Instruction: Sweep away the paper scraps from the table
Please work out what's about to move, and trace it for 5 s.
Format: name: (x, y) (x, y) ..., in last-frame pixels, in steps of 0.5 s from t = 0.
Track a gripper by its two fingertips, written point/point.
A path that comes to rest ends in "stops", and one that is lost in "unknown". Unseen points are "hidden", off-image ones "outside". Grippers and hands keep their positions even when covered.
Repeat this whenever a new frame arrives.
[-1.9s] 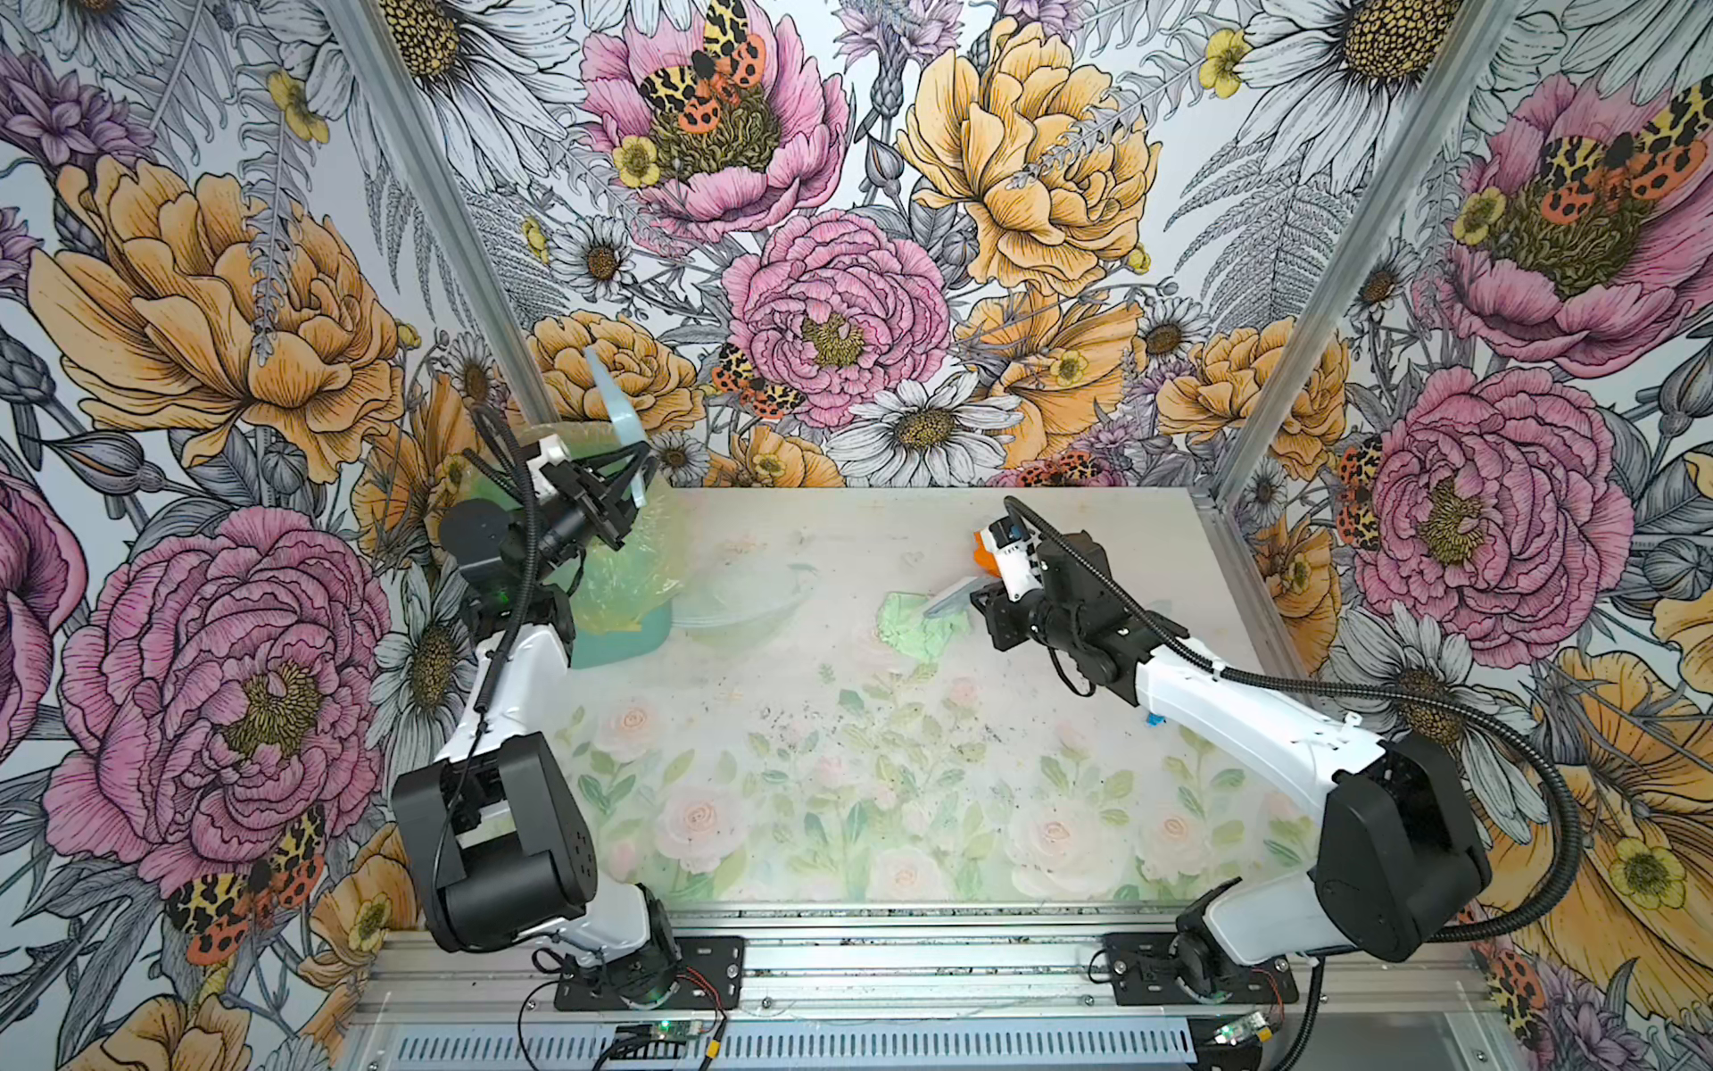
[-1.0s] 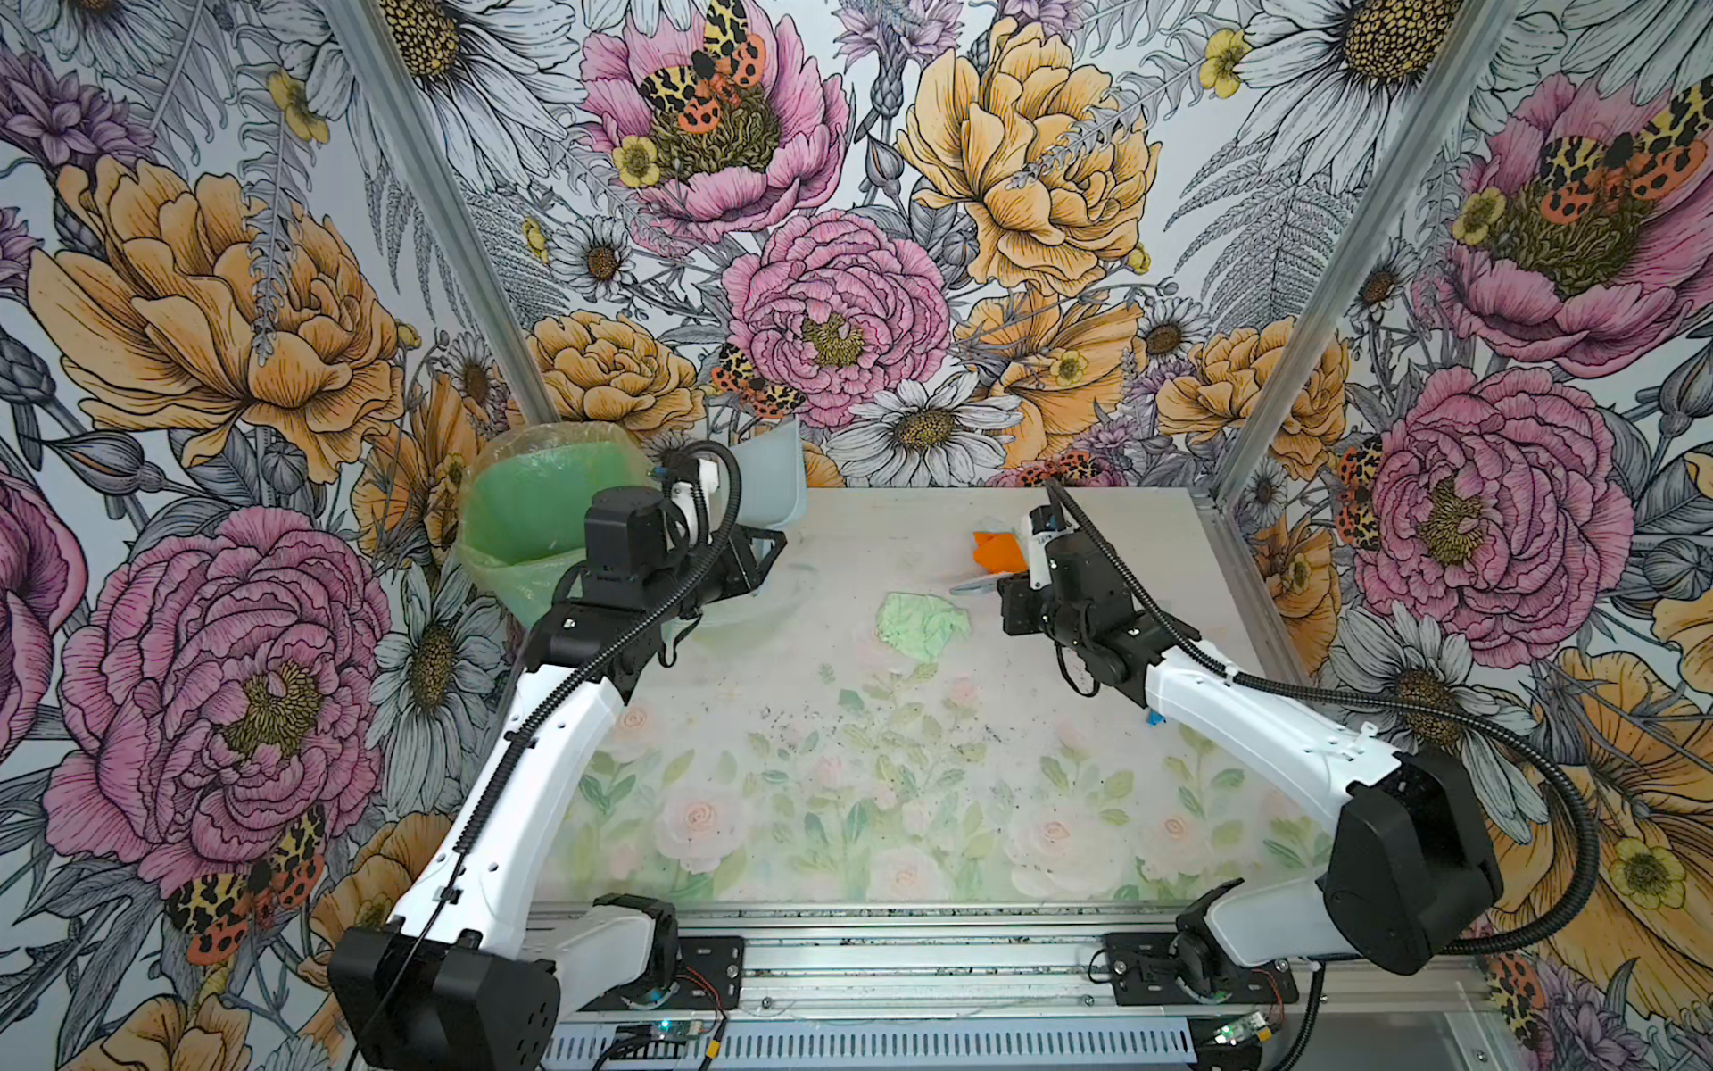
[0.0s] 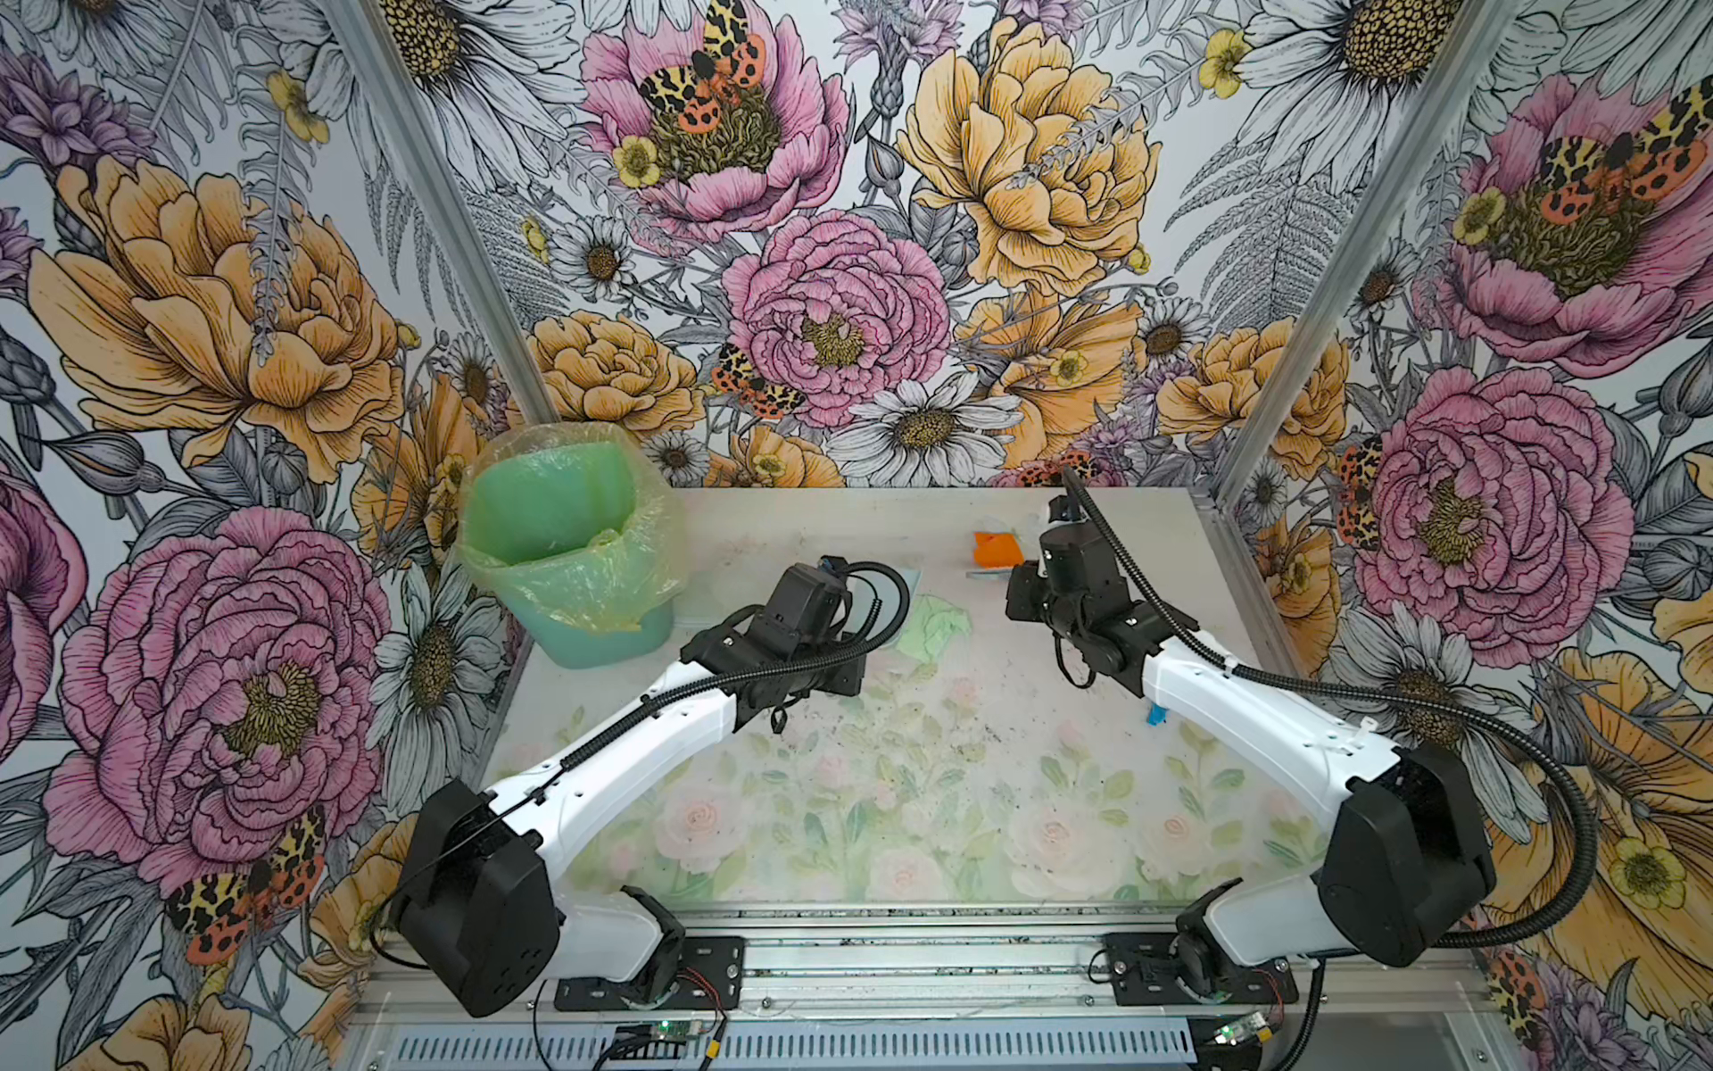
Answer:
grey-blue dustpan: (867, 619) (875, 675) (863, 706) stops
small hand brush: (1004, 573) (985, 586) (976, 598) (967, 607) (953, 623) (942, 646) (947, 639) (943, 606) (935, 609) (936, 627) (954, 613)
green paper scrap: (923, 627) (923, 624) (921, 624) (919, 624) (905, 630) (888, 640) (886, 635) (886, 624) (886, 624) (891, 629) (900, 639)
robot's left gripper: (848, 656)/(862, 658) (860, 705)/(873, 709) (836, 738)/(849, 741) (834, 750)/(848, 753) (839, 750)/(851, 753) stops
robot's right gripper: (1017, 573)/(1028, 575) (999, 588)/(1010, 588) (991, 592)/(1002, 591) (988, 596)/(999, 594) (962, 616)/(972, 613) (951, 649)/(960, 645) (950, 659)/(960, 654) (952, 598)/(962, 594) (943, 606)/(952, 601) (951, 634)/(960, 627) (978, 598)/(988, 593)

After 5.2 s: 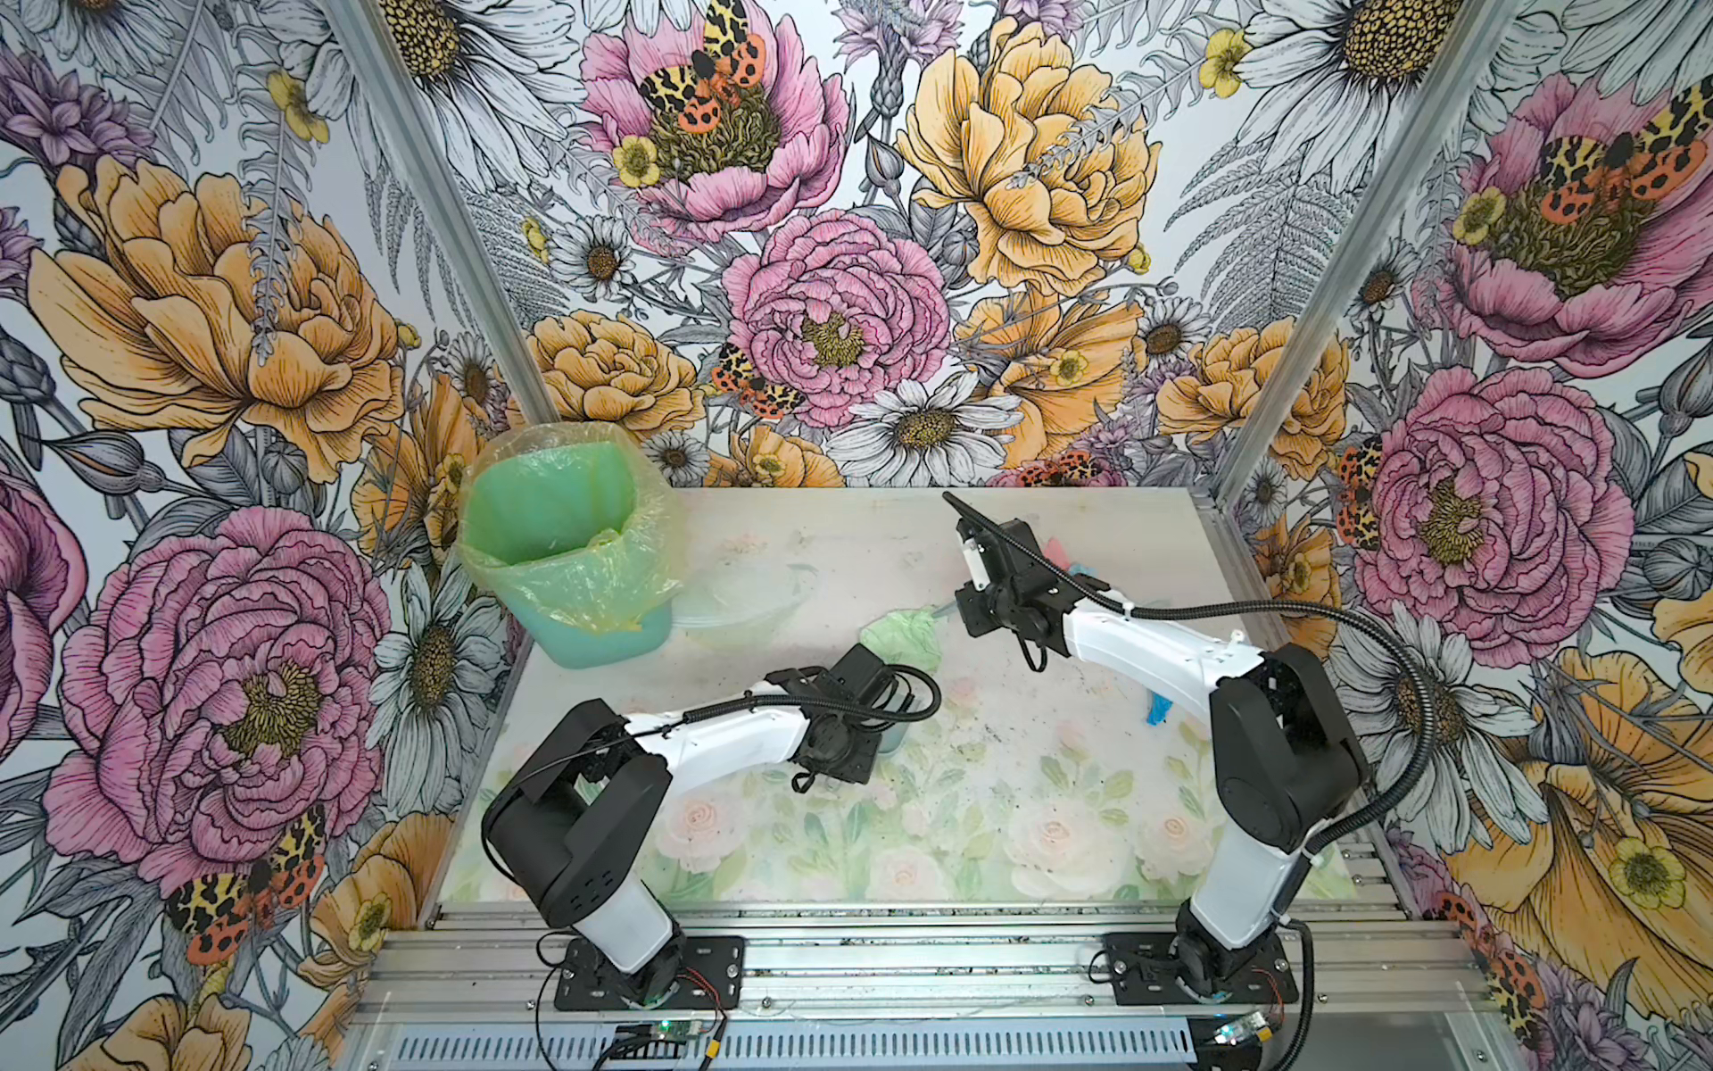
small hand brush: (956, 602) (945, 620) (940, 636) (951, 634) (935, 595) (918, 630) (920, 659) (924, 675) (932, 678) (956, 658) (968, 648)
green paper scrap: (899, 640) (895, 644) (892, 649) (895, 653) (899, 653) (897, 675) (895, 687) stops
robot's right gripper: (970, 596)/(980, 593) (940, 609)/(949, 605) (950, 644)/(959, 638) (965, 639)/(974, 633) (943, 575)/(952, 570) (919, 629)/(928, 623) (920, 665)/(928, 659) (907, 695)/(913, 688) (915, 706)/(921, 699) (956, 661)/(964, 655) (989, 644)/(998, 639)

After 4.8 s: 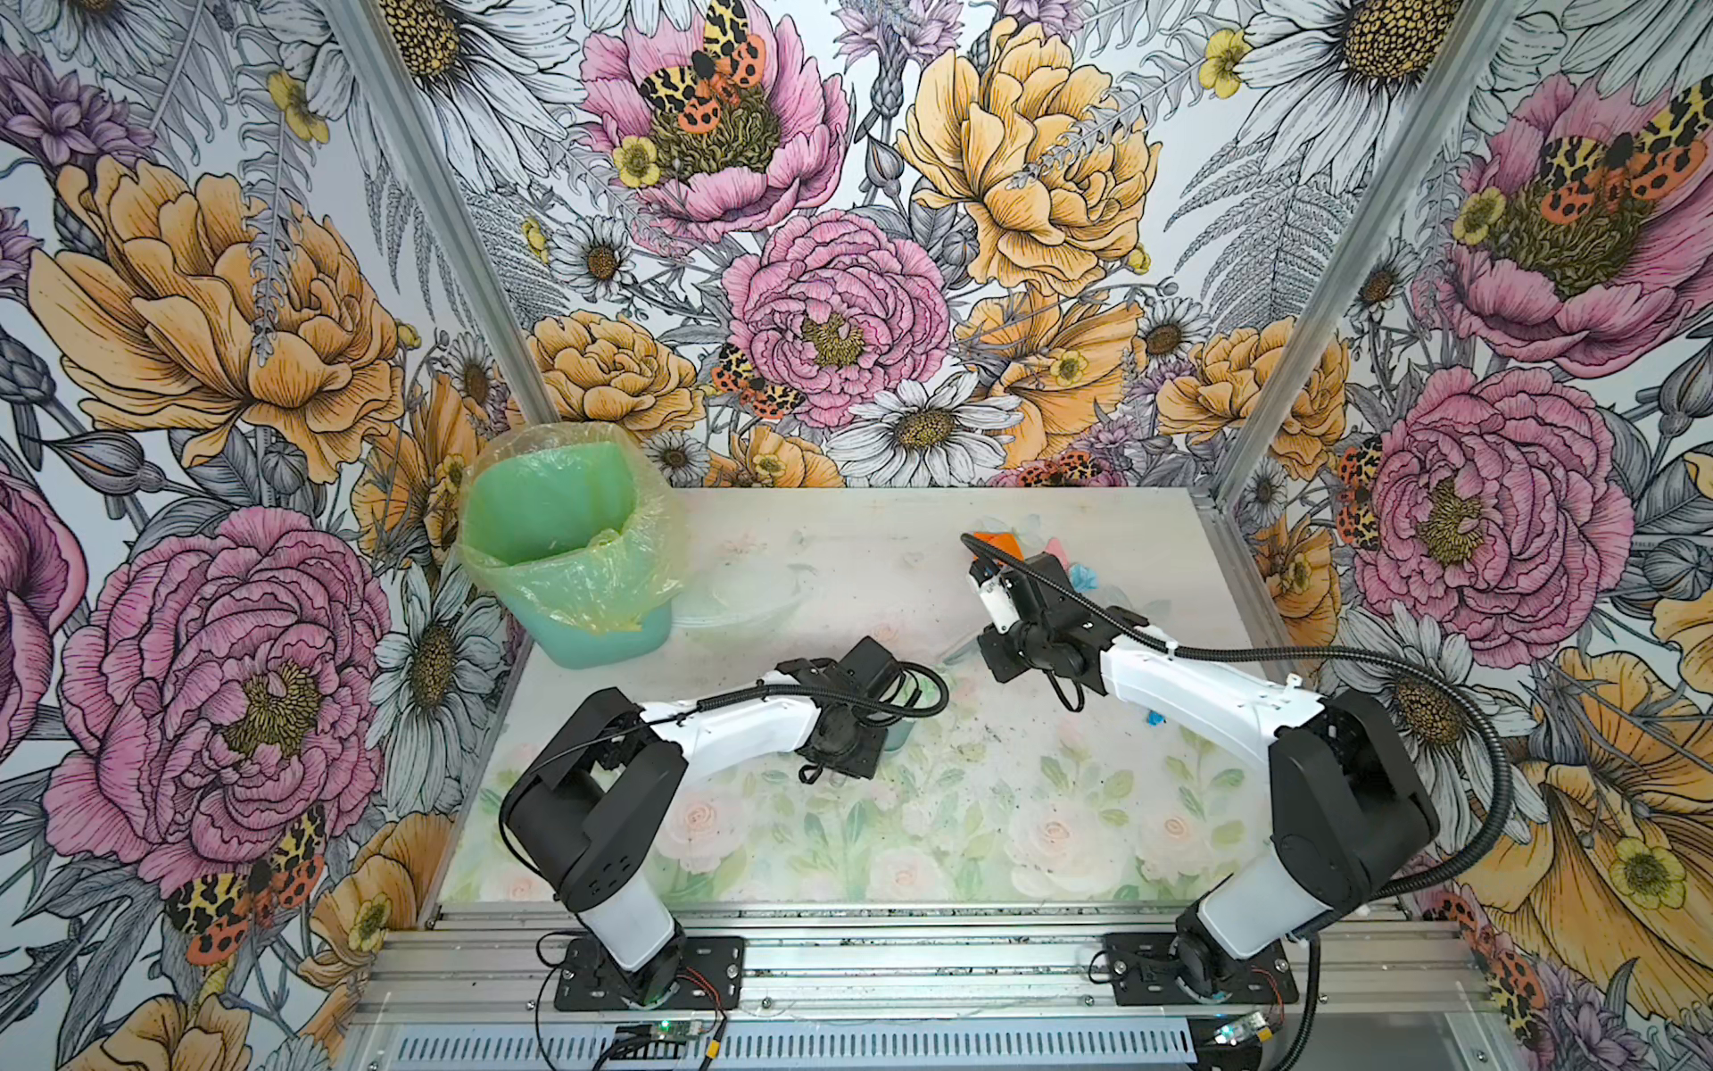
small hand brush: (974, 643) (962, 655) (958, 676) (971, 660) (981, 643) (975, 634) (959, 612) (948, 621) (935, 646) (979, 643) (1000, 638)
green paper scrap: (905, 691) (905, 691) (905, 691) (910, 688) (914, 685) (915, 677) (914, 663) (911, 660) (908, 664) (950, 657) (958, 658)
robot's right gripper: (987, 643)/(996, 638) (971, 653)/(979, 647) (957, 693)/(965, 686) (974, 673)/(982, 667) (998, 654)/(1008, 648) (988, 638)/(997, 634) (976, 616)/(985, 611) (933, 624)/(942, 617) (936, 653)/(944, 646) (986, 648)/(995, 641) (1012, 640)/(1022, 634)

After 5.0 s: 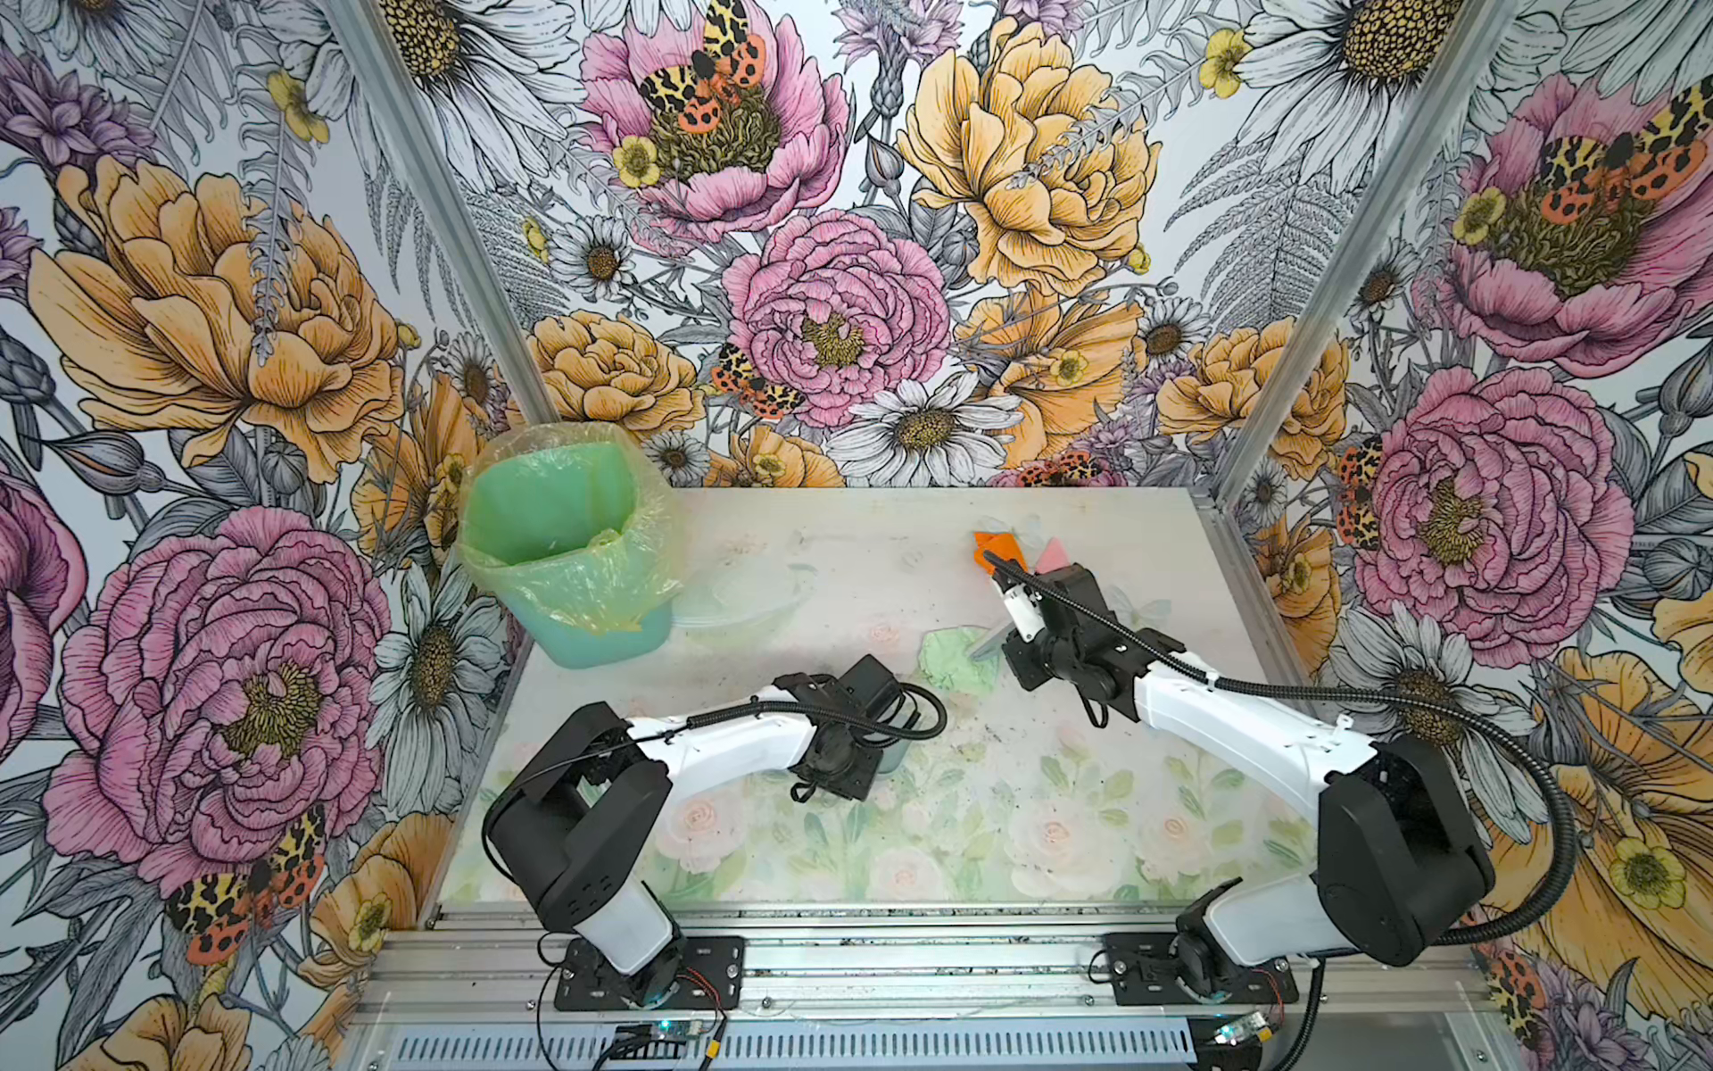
small hand brush: (1001, 637) (978, 657) (975, 657) (984, 647) (974, 659) (964, 671) (949, 653) (947, 655) (960, 676) stops
green paper scrap: (958, 659) (936, 663) (923, 676) (919, 678) (907, 685) (895, 693) (883, 695) stops
robot's right gripper: (1013, 640)/(1022, 635) (969, 664)/(976, 657) (984, 680)/(991, 672) (1004, 653)/(1012, 645) (987, 657)/(995, 650) (955, 689)/(962, 681) (975, 653)/(982, 646) (953, 660)/(961, 653) (964, 698)/(971, 690) (956, 655)/(964, 648) (933, 670)/(941, 663)

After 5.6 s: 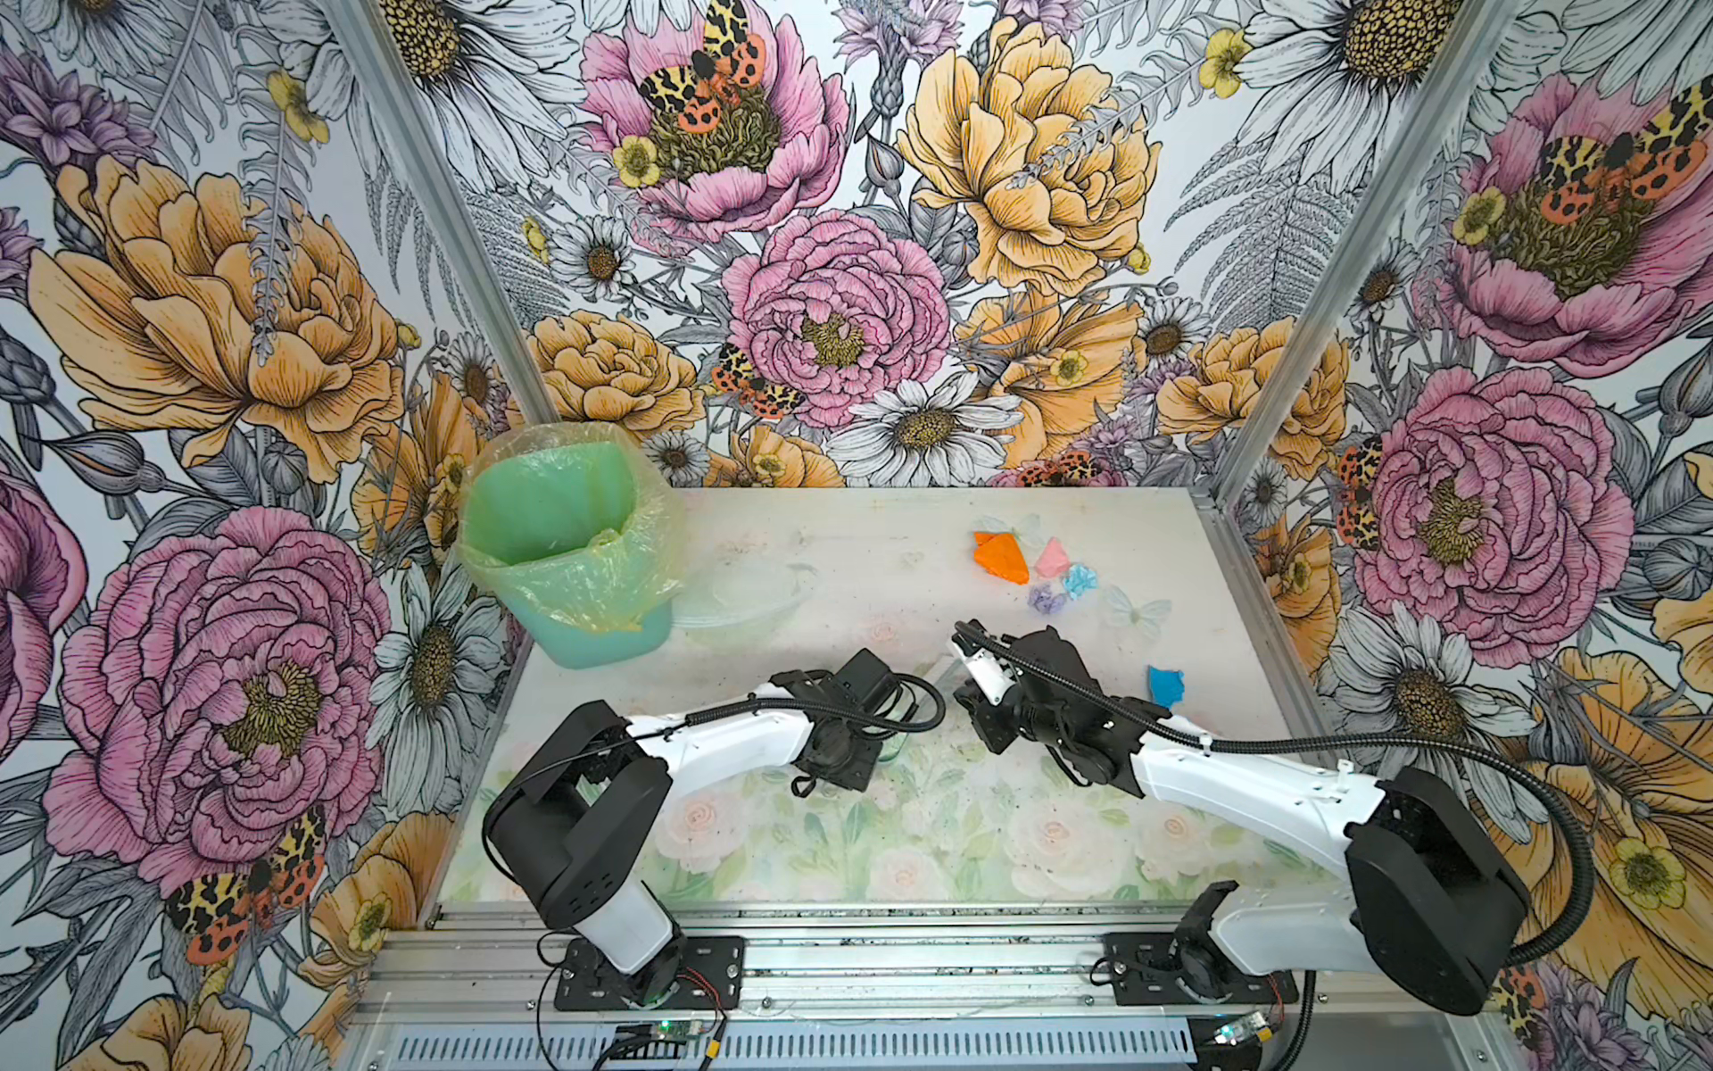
grey-blue dustpan: (870, 718) (865, 686) (833, 599) (754, 500) (684, 448) (644, 436) (612, 430) (596, 425) (594, 417) (584, 407) (641, 409)
small hand brush: (961, 675) (995, 628) (1034, 610) (1028, 623) (1020, 632) (1016, 636) (1014, 638) (1014, 641) (1014, 644) (1014, 645) (1032, 611)
green paper scrap: (873, 693) (871, 663) (843, 579) (759, 477) (681, 425) (636, 416) (597, 411) (581, 411) (593, 450) hidden hidden
robot's left gripper: (841, 766)/(854, 771) (848, 730)/(861, 735) (817, 638)/(832, 642) (735, 561)/(752, 563) (671, 502)/(686, 499) (648, 488)/(658, 480) (632, 471)/(635, 461) (623, 462)/(624, 450) (620, 454)/(617, 441) (616, 439)/(610, 427) (654, 442)/(651, 430)
robot's right gripper: (960, 695)/(968, 687) (1024, 629)/(1034, 624) (1052, 628)/(1062, 625) (1041, 639)/(1052, 635) (1033, 648)/(1042, 645) (1031, 646)/(1041, 642) (1031, 651)/(1041, 648) (1031, 656)/(1042, 653) (1033, 658)/(1043, 654) (1032, 659)/(1042, 655) (1048, 635)/(1059, 633)

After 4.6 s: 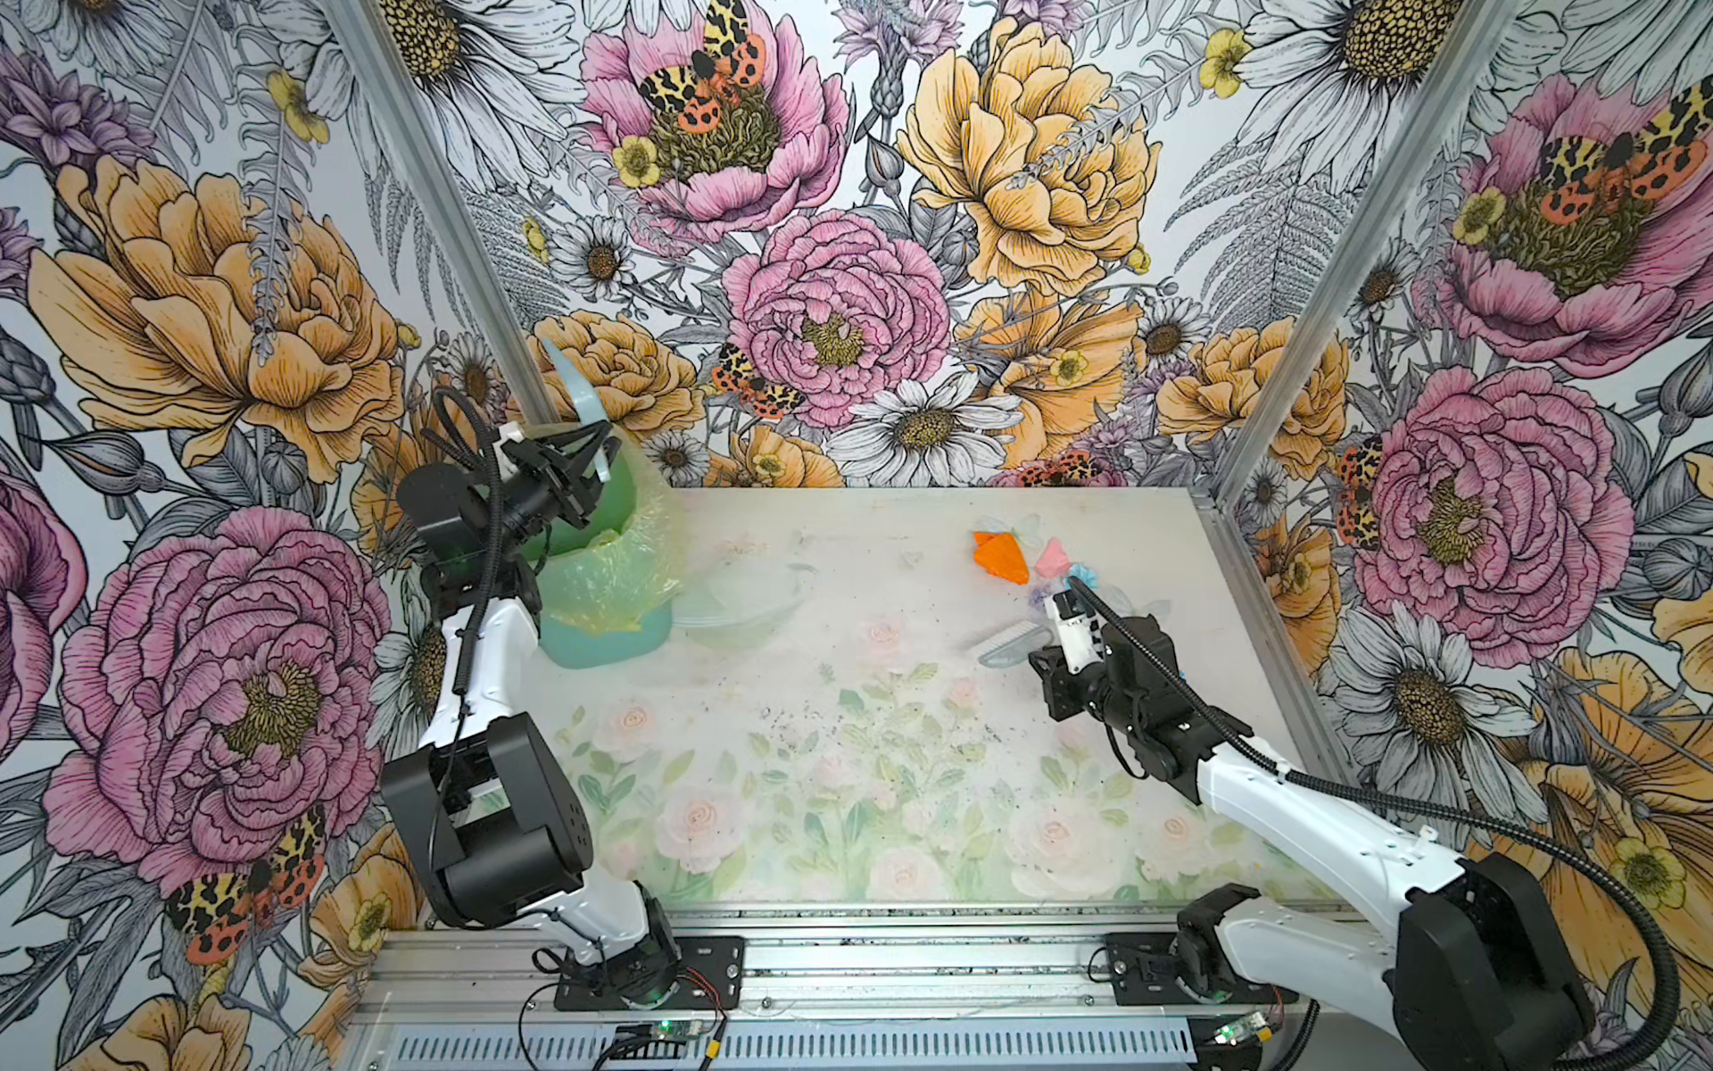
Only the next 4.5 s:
grey-blue dustpan: (583, 407) (656, 410) (784, 482) (859, 577) (884, 624) (905, 667) (903, 676) (905, 690) stops
small hand brush: (1014, 645) (1036, 602) (1076, 554) (1106, 559) (1053, 553) (993, 546) (972, 567) (968, 586) (976, 614) (970, 652)
orange paper scrap: (998, 554) (998, 554) (998, 554) (998, 554) (994, 558) (990, 562) (962, 594) (945, 616) (940, 626) (932, 654)
robot's left gripper: (616, 438)/(609, 426) (680, 448)/(679, 437) (791, 534)/(802, 529) (854, 619)/(867, 620) (877, 674)/(889, 677) (873, 716)/(886, 719) (867, 720)/(880, 724) (874, 745)/(886, 749) stops
robot's right gripper: (1033, 657)/(1043, 654) (1050, 618)/(1061, 616) (1094, 562)/(1106, 563) (1129, 564)/(1140, 569) (1056, 527)/(1066, 531) (1001, 548)/(1010, 550) (975, 591)/(985, 592) (992, 578)/(1002, 580) (991, 604)/(1001, 604) (986, 648)/(996, 647)

